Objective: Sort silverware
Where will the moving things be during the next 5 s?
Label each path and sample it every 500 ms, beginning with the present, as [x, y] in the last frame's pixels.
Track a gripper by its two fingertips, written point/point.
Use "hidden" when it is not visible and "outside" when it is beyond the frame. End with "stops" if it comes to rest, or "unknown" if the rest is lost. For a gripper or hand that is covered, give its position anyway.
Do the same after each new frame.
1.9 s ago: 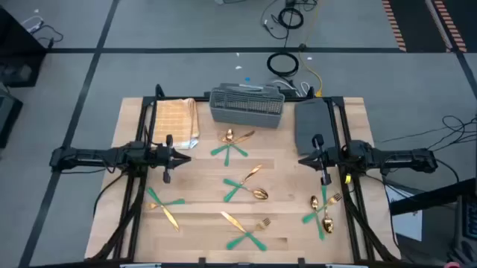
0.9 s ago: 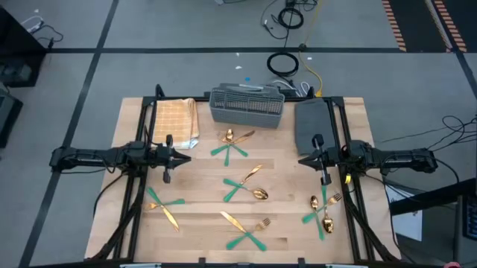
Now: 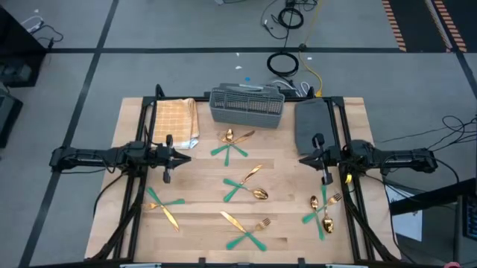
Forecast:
robot's left gripper: [191, 159]/[191, 161] [191, 159]/[191, 161] [191, 155]/[191, 157] [191, 151]/[191, 153] [188, 149]/[188, 150] [188, 147]/[188, 149] [187, 147]/[187, 148] [167, 141]/[167, 142] [180, 143]/[180, 144] [181, 139]/[181, 140] [181, 139]/[181, 140]
robot's right gripper: [299, 162]/[299, 162] [304, 156]/[304, 156] [310, 136]/[310, 136] [310, 134]/[310, 134] [304, 138]/[304, 138] [296, 156]/[296, 156] [295, 158]/[295, 156] [287, 150]/[287, 142] [254, 187]/[255, 180] [245, 188]/[246, 180] [246, 193]/[247, 183]

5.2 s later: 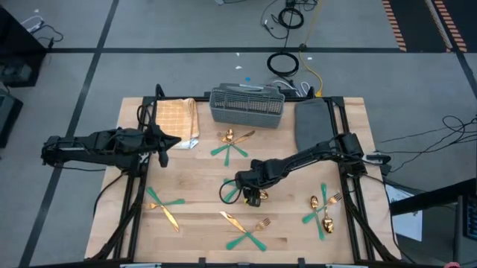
large gold spoon with green handle: [247, 189] [249, 185] hidden hidden [279, 93] [277, 95] [274, 99] [270, 103] [270, 106] stops
robot's right gripper: [247, 191]/[249, 182] [252, 185]/[252, 185] [257, 152]/[257, 152] [277, 89]/[277, 89] [284, 86]/[284, 86] [285, 80]/[285, 80] [273, 100]/[273, 100] [267, 104]/[267, 104] [270, 104]/[270, 104] [272, 108]/[269, 105] [266, 97]/[264, 94]

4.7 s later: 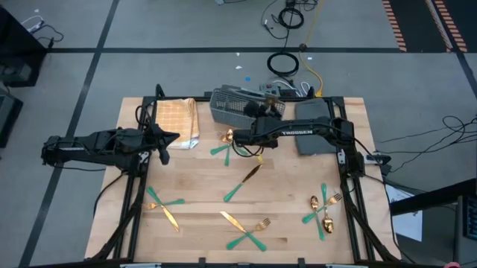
large gold spoon with green handle: [268, 107] [268, 107] [268, 107] [269, 105] [270, 102] [270, 100] [270, 97] stops
gray cutlery basket: [247, 108] [247, 108] [247, 108] [248, 106] [249, 105] [249, 104] [250, 102] stops
robot's right gripper: [272, 102]/[268, 100] [249, 128]/[249, 128] [255, 141]/[255, 141] [254, 129]/[254, 129] [253, 123]/[253, 123] [252, 119]/[252, 119] [250, 116]/[250, 116] [253, 115]/[253, 115] [253, 115]/[253, 115] [236, 140]/[236, 138] [228, 146]/[232, 138]

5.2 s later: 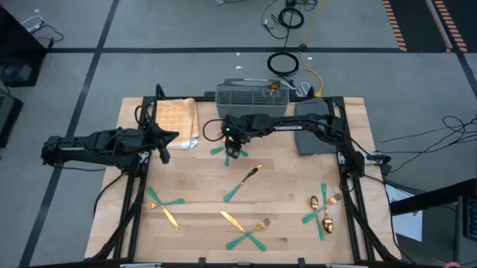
small gold spoon with green handle: [317, 217] [317, 217] [317, 217] [317, 217] [317, 217] [317, 217] [318, 217] [319, 215] [309, 212] [305, 210] [303, 209]
robot's right gripper: [230, 145]/[233, 138] [230, 158]/[232, 150] [276, 194]/[277, 185] [313, 200]/[320, 194] [312, 211]/[322, 208] [309, 210]/[320, 207] [310, 210]/[317, 208] [315, 208]/[315, 208] [310, 201]/[310, 201] [303, 199]/[304, 199] [302, 207]/[308, 202]

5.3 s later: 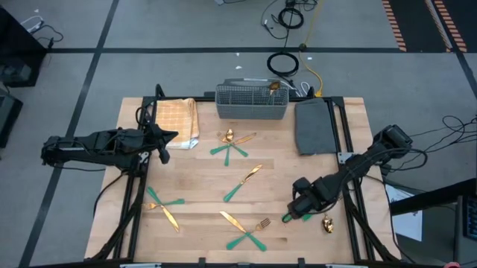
small gold spoon with green handle: [302, 208] [302, 208] [302, 208] [302, 208] hidden hidden hidden hidden hidden hidden [283, 171]
robot's right gripper: [302, 209]/[309, 205] [291, 208]/[299, 210] [296, 204]/[304, 206] [300, 206]/[306, 202] [307, 212]/[308, 205] [306, 205]/[306, 197] [301, 205]/[300, 197] [299, 207]/[298, 199] [302, 208]/[301, 200] [302, 205]/[302, 204] [284, 174]/[284, 174]

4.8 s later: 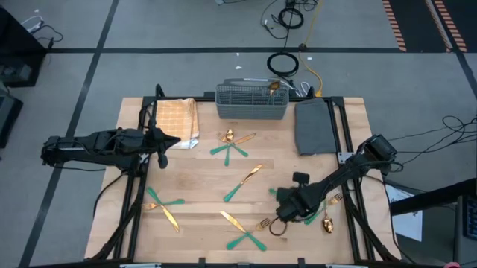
small gold spoon with green handle: [289, 198] [276, 140] hidden [268, 92] [271, 91] [267, 93] [262, 96] [257, 98] stops
robot's right gripper: [292, 195]/[292, 195] [280, 137]/[280, 137] [284, 88]/[284, 88] [276, 89]/[276, 89] [279, 87]/[279, 87] [278, 90]/[276, 89] [278, 92]/[275, 89] [272, 84]/[270, 80] [252, 151]/[255, 146] [310, 195]/[316, 192] [319, 218]/[327, 218]

